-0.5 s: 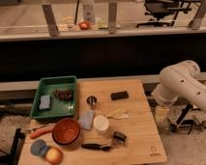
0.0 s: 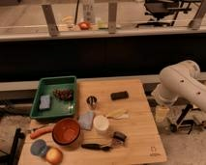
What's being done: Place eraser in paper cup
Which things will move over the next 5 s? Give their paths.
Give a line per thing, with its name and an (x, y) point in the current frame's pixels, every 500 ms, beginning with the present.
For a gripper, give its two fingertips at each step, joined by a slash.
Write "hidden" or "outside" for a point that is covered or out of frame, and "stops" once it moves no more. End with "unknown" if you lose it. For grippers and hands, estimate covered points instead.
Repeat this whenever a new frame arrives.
robot's right gripper: (159, 118)/(153, 94) (159, 118)/(153, 94) (159, 118)/(153, 94) (152, 109)/(145, 88) (146, 104)/(138, 84) (143, 102)/(136, 82) (141, 99)/(133, 81) (139, 97)/(131, 80) (137, 98)/(130, 81) (136, 99)/(128, 83) (134, 100)/(127, 84)

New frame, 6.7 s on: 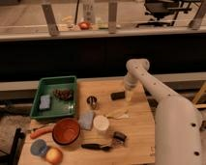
black eraser: (119, 96) (119, 96) (119, 96) (119, 95) (119, 94) (118, 93) (117, 93) (116, 94) (114, 95) (112, 96) (111, 98)
robot's right gripper: (127, 100)/(121, 85) (125, 100)/(119, 85) (125, 100)/(119, 86) (125, 101)/(119, 87) (122, 99)/(119, 93) (121, 95)/(121, 95) (121, 90)/(120, 89) (120, 85)/(120, 85) (120, 84)/(120, 84) (119, 84)/(119, 84) (118, 86)/(118, 85)

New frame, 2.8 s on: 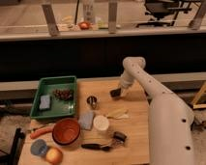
black eraser: (118, 92) (116, 93) (115, 95) (113, 96) (111, 97) (110, 98) (108, 100) (107, 101) (105, 102) (103, 103) (102, 105)
robot's right gripper: (121, 92)/(120, 91) (121, 87)/(120, 86) (121, 85)/(120, 84) (120, 84)/(119, 83) (119, 85)/(118, 84) (117, 88)/(117, 87) (115, 90)/(115, 89) (112, 93)/(111, 93) (110, 96)/(108, 95) (107, 99)/(106, 99) (106, 103)/(105, 102)

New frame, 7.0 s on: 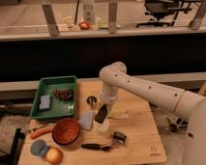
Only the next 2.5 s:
black eraser: (101, 114) (101, 118) (101, 121) (101, 122) (103, 121) (105, 121)
robot's right gripper: (106, 111)/(104, 110) (105, 115)/(104, 114) (105, 117)/(103, 117) (105, 118)/(102, 118) (112, 120)/(96, 116) (116, 119)/(93, 115)

